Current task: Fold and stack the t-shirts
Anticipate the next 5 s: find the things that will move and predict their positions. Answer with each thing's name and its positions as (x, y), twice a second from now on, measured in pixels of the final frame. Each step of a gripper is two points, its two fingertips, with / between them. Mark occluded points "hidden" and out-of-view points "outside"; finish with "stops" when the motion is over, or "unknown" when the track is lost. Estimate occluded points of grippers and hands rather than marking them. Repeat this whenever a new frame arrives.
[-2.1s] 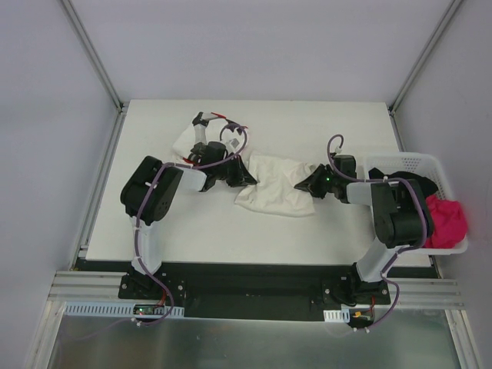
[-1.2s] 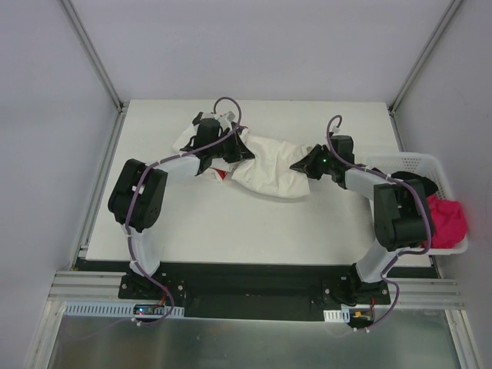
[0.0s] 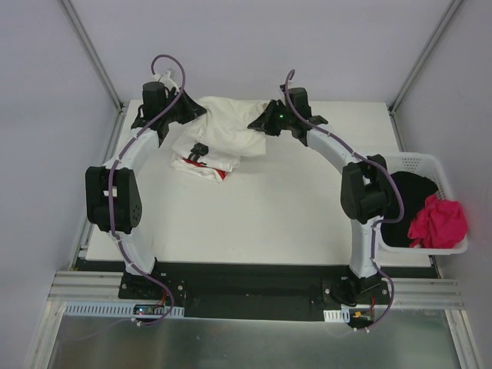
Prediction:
plain white folded t-shirt: (228, 126) (213, 131) (206, 134) (208, 140) (209, 141) stops
robot's left gripper: (205, 109)/(205, 109) (188, 113)/(188, 113) (180, 119)/(181, 118) (183, 127)/(184, 126) (174, 129)/(184, 120) (168, 124)/(182, 112) (189, 99)/(203, 91) (202, 129)/(212, 119) (200, 133)/(209, 123) (200, 134)/(209, 124) (208, 101)/(218, 92)
robot's right gripper: (250, 128)/(251, 128) (235, 132)/(236, 132) (228, 134)/(229, 134) (229, 138)/(229, 138) (230, 143)/(236, 147) (243, 140)/(250, 145) (253, 125)/(253, 125) (220, 125)/(220, 125) (225, 146)/(225, 146) (237, 147)/(237, 147) (260, 136)/(260, 136)

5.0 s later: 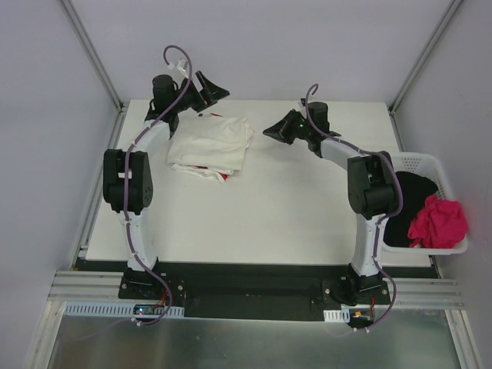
plain white folded t-shirt: (210, 143) (210, 143) (210, 143) (210, 143) (210, 143) (210, 143) (188, 135) (164, 123) (155, 118) stops
white t-shirt with red and black print: (209, 147) (209, 147) (209, 147) (209, 147) (209, 147) (209, 147) (188, 139) (166, 127) (158, 120) stops
robot's left gripper: (218, 100)/(229, 92) (243, 130)/(250, 120) (239, 127)/(244, 115) (226, 108)/(242, 105) (250, 151)/(269, 155) (244, 156)/(264, 163) (216, 153)/(237, 154) (191, 141)/(212, 138) (170, 139)/(191, 132) (181, 110)/(204, 106) (195, 112)/(217, 112)
robot's right gripper: (263, 133)/(263, 133) (275, 134)/(275, 134) (280, 131)/(280, 131) (280, 130)/(281, 133) (284, 126)/(287, 132) (297, 119)/(304, 129) (309, 116)/(315, 127) (320, 111)/(325, 122) (322, 112)/(328, 122) (320, 120)/(326, 131) (313, 124)/(324, 132)

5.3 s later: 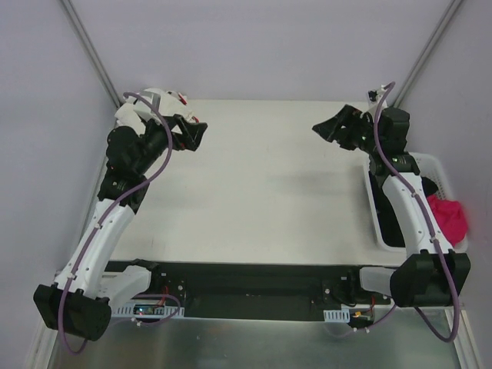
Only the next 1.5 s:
robot's left gripper: (180, 116)/(206, 122) (173, 139)/(199, 141) (165, 134)/(192, 131) (161, 127)/(189, 124)
robot's right gripper: (314, 128)/(329, 133) (304, 136)/(320, 140) (303, 137)/(319, 141) (303, 141)/(319, 145)

